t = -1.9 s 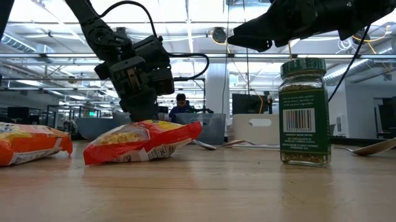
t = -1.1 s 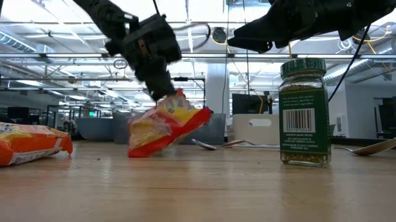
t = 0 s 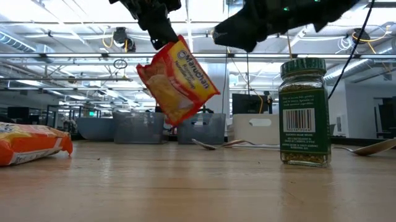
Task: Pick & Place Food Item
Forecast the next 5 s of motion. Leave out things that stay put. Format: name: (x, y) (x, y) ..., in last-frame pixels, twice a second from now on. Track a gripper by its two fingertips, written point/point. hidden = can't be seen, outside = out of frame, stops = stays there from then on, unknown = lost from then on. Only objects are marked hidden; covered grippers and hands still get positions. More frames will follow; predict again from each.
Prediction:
red ramen noodle packet: (178, 81) (174, 84) (173, 85) (173, 85) (174, 85) (177, 88) (193, 77) (218, 56) (237, 64) (256, 73) (250, 68)
robot's left gripper: (177, 42)/(176, 42) (175, 43)/(175, 43) (174, 45)/(174, 45) (174, 45)/(174, 45) (174, 45)/(174, 44) (180, 43)/(179, 41) (183, 43)/(181, 34) outside (166, 15)/(161, 3) (169, 36)/(166, 25) (192, 50)/(191, 42)
robot's right gripper: (214, 29)/(213, 41) (184, 33)/(185, 46) (175, 38)/(177, 51) (175, 40)/(176, 46) (177, 46)/(177, 46) (178, 49)/(178, 49) (186, 41)/(186, 41) (220, 24)/(220, 24) (254, 36)/(254, 36) (256, 45)/(256, 45) (243, 39)/(243, 39)

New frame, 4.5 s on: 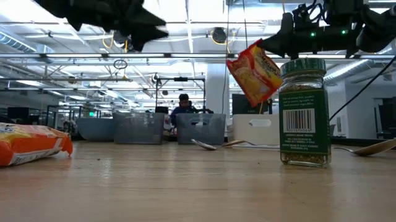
red ramen noodle packet: (256, 73) (250, 68) (245, 63) (239, 58) (240, 58) (240, 57) (235, 58) (231, 60) (231, 61) (228, 63) (220, 67)
robot's left gripper: (169, 36)/(166, 25) (192, 50)/(191, 42) (205, 48)/(206, 41) (211, 50)/(212, 42) (213, 46)/(214, 38) (213, 46)/(214, 39) (213, 45)/(213, 43) (213, 46)/(213, 45) (213, 45)/(213, 45) (212, 46)/(212, 46) (205, 55)/(205, 54)
robot's right gripper: (256, 45)/(256, 45) (243, 39)/(243, 39) (238, 30)/(238, 30) (238, 29)/(238, 29) (238, 29)/(238, 29) (239, 27)/(239, 27) (230, 27)/(230, 27) (229, 31)/(229, 31) (228, 32)/(228, 32) (228, 32)/(229, 33) (228, 31)/(228, 39)

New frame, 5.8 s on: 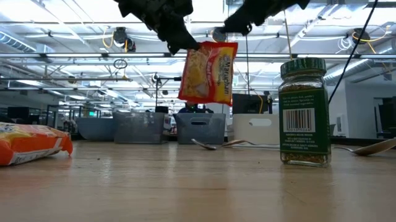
red ramen noodle packet: (208, 73) (208, 73) (208, 72) (210, 73) (212, 73) (215, 73) (225, 71) (239, 76) (243, 98) (247, 102) (246, 109)
robot's left gripper: (199, 48)/(199, 48) (198, 48)/(198, 48) (199, 48)/(198, 48) (200, 47)/(199, 47) (203, 45)/(203, 41) (202, 46)/(201, 37) (182, 21)/(179, 10) (175, 44)/(170, 32) (181, 50)/(174, 35) stops
robot's right gripper: (225, 24)/(221, 32) (212, 40)/(208, 47) (211, 41)/(209, 46) (212, 46)/(212, 47) (213, 47)/(213, 47) (213, 49)/(213, 49) (224, 44)/(224, 44) (239, 57)/(239, 57) (240, 77)/(240, 77) (244, 82)/(244, 82) (247, 90)/(247, 90)

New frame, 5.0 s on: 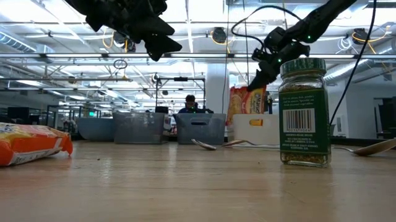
red ramen noodle packet: (246, 109) (248, 113) (251, 116) (248, 122) stops
robot's left gripper: (181, 48)/(173, 33) (183, 45)/(176, 29) (184, 45)/(176, 29) (184, 45)/(176, 29) (184, 45)/(176, 29) (184, 45)/(176, 29) (184, 37)/(179, 25) (164, 32)/(159, 17) (145, 30)/(136, 11) (144, 36)/(134, 16) (141, 39)/(129, 19)
robot's right gripper: (247, 90)/(247, 90) (251, 93)/(251, 93) (249, 99)/(249, 99) (245, 108)/(245, 108) (245, 102)/(246, 102) (243, 96)/(245, 97) (236, 48)/(237, 52) (237, 19)/(237, 28) outside/(234, 1) (223, 40)/(222, 49) (242, 92)/(245, 95)

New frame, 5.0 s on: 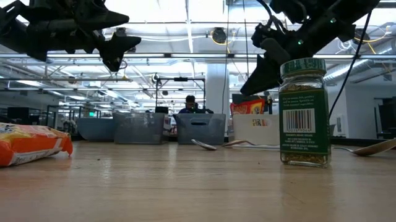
iridescent metal spoon: (251, 144) (251, 144) (251, 144) (251, 144) (251, 144) (250, 143) (243, 94) (227, 68) (212, 57) (208, 55) (208, 55)
robot's left gripper: (141, 39)/(129, 19) (141, 39)/(129, 20) (142, 40)/(130, 21) (141, 45)/(130, 25) (141, 45)/(130, 25) (141, 45)/(130, 25) (144, 51)/(136, 30) (153, 55)/(152, 34) (164, 65)/(165, 45) (168, 56)/(167, 34) (169, 49)/(166, 26)
robot's right gripper: (242, 92)/(245, 95) (243, 122)/(247, 122) (248, 133)/(252, 131) (246, 148)/(251, 146) (248, 148)/(249, 148) (247, 144)/(247, 144) (232, 92)/(232, 92) (214, 63)/(214, 63) (194, 51)/(195, 51) stops

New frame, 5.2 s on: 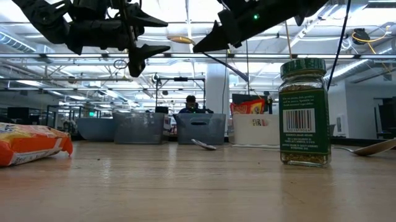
iridescent metal spoon: (208, 55) (208, 56) (205, 59) (202, 63) (201, 64) (201, 64) (198, 66) (194, 75) (190, 78) (187, 80) (183, 81)
robot's left gripper: (171, 47)/(168, 24) (171, 49)/(170, 27) (173, 46)/(172, 23) (173, 52)/(172, 30) (172, 47)/(172, 36) (172, 42)/(172, 40) (172, 43)/(172, 43) (170, 50)/(170, 49) (164, 60)/(164, 59) (161, 31)/(161, 30) (169, 51)/(169, 51)
robot's right gripper: (194, 50)/(194, 50) (194, 49)/(194, 49) (189, 61)/(189, 61) (189, 59)/(189, 58) (188, 58)/(188, 58) (188, 57)/(188, 57) (186, 55)/(187, 55) (184, 35)/(187, 39) (193, 23)/(192, 34) (193, 24)/(191, 35) (189, 29)/(187, 41)

